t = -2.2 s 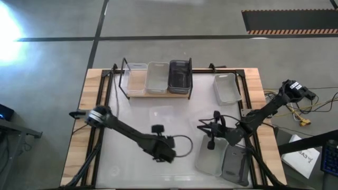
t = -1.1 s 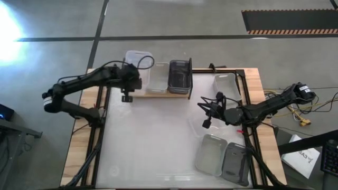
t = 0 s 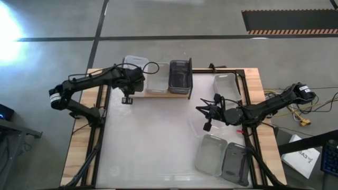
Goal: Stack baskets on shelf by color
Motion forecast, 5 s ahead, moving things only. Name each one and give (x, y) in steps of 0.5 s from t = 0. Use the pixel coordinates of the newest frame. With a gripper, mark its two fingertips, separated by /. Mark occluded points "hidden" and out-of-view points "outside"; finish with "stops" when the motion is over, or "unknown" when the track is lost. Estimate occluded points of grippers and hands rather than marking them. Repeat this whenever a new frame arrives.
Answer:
gray plastic lid: (211, 155) (211, 155) (211, 155) (211, 155) (212, 156) (212, 158) (211, 157) (207, 158) (192, 150) (170, 134) (156, 122)
robot's left gripper: (133, 90)/(133, 90) (134, 89)/(134, 92) (141, 83)/(142, 89) (169, 111)/(169, 116) (173, 130)/(173, 134) (164, 149)/(164, 154) (156, 162)/(155, 168) (155, 163)/(155, 168) (152, 161)/(151, 167) (137, 155)/(138, 161) (137, 157)/(137, 162)
robot's right gripper: (197, 106)/(197, 106) (197, 106)/(197, 106) (197, 107)/(197, 107) (202, 128)/(202, 128) (205, 171)/(204, 162) (205, 178)/(205, 170) (203, 175)/(203, 171) (205, 181)/(204, 171) (201, 184)/(201, 180) (162, 162)/(162, 162) (153, 135)/(153, 130)

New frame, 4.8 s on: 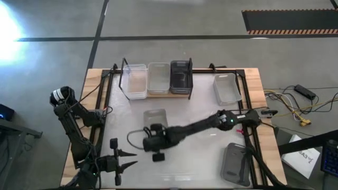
gray plastic lid: (156, 125) (156, 119) (156, 119) (156, 119) (156, 119) (158, 125) (163, 125) (167, 128) stops
robot's left gripper: (137, 156)/(137, 161) (141, 153)/(142, 158) (161, 144)/(161, 149) (163, 134)/(163, 141) (161, 133)/(163, 141) (163, 141)/(163, 141) (162, 132)/(162, 132) (164, 127)/(164, 127) (158, 144)/(156, 151) (158, 144)/(157, 147) (160, 147)/(160, 148)
robot's right gripper: (151, 141)/(151, 140) (170, 144)/(170, 138) (198, 153)/(200, 149) (203, 143)/(204, 141) (205, 138)/(206, 136) stops

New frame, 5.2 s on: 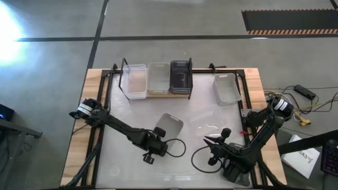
gray plastic lid: (166, 130) (162, 125) (158, 85) (156, 71) (157, 73) (158, 77) stops
robot's left gripper: (160, 148)/(160, 148) (162, 143)/(162, 143) (161, 106)/(161, 106) (158, 83)/(158, 83) (157, 88)/(157, 88) (159, 90)/(159, 93) (162, 83)/(162, 90) (172, 108)/(170, 116) (179, 133)/(179, 141) (175, 134)/(175, 142) (174, 144)/(174, 152)
robot's right gripper: (204, 139)/(205, 137) (204, 139)/(205, 138) (205, 140)/(205, 138) (205, 141)/(206, 139) (205, 142)/(206, 140) (205, 142)/(206, 140) (206, 143)/(206, 141) (210, 141)/(211, 140) (214, 141)/(216, 137) (227, 180)/(227, 172) (225, 186)/(226, 180)

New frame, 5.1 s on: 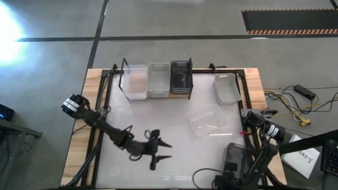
black plastic lid: (235, 164) (205, 146) (175, 128) (170, 124) (170, 123) (170, 122) (171, 118) (171, 122) (173, 125) (179, 97) (178, 77)
robot's left gripper: (172, 148)/(172, 156) (150, 155)/(151, 165) (146, 155)/(148, 164) (151, 150)/(152, 159) (171, 138)/(171, 146) (178, 139)/(177, 146) (179, 129)/(180, 137) (174, 135)/(174, 136) (175, 143)/(175, 143) (181, 120)/(181, 120) (175, 78)/(175, 78)
robot's right gripper: (222, 184)/(222, 181) (181, 182)/(181, 182) (162, 144)/(162, 143) (176, 143)/(176, 136) (199, 155)/(200, 148) (204, 150)/(205, 145) (207, 147)/(207, 142) stops

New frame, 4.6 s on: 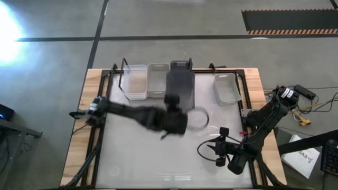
black plastic lid: (180, 90) (178, 74) (178, 68) (179, 71) (180, 72) (179, 70) stops
robot's left gripper: (181, 109)/(181, 109) (177, 80)/(177, 80) (179, 84)/(179, 84) (182, 86)/(182, 86) (184, 86)/(184, 86) (187, 83)/(187, 83) (186, 81)/(186, 81) (186, 83)/(186, 85) (181, 77)/(181, 85) (177, 84)/(177, 85) (179, 84)/(179, 84)
robot's right gripper: (207, 146)/(207, 143) (207, 146)/(207, 143) (214, 128)/(214, 126) (221, 90)/(221, 90) (205, 82)/(205, 82) (192, 80)/(192, 80) (190, 78)/(190, 78) (190, 80)/(190, 80) stops

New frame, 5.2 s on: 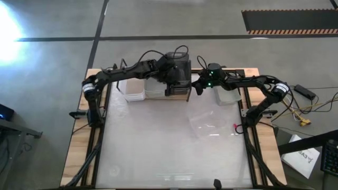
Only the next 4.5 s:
robot's left gripper: (180, 84)/(180, 84) (179, 86)/(179, 86) (179, 84)/(180, 87) (182, 77)/(183, 81) (184, 83)/(184, 83) (181, 64)/(181, 64) (175, 53)/(175, 53) (178, 57)/(178, 57) (191, 78)/(191, 78) (191, 84)/(191, 84)
robot's right gripper: (189, 82)/(189, 82) (189, 82)/(189, 82) (189, 82)/(189, 82) (200, 78)/(200, 78) (201, 78)/(201, 78) (200, 87)/(200, 87) (199, 94)/(199, 94) (200, 93)/(200, 93) (202, 96)/(202, 96) (204, 97)/(204, 97)

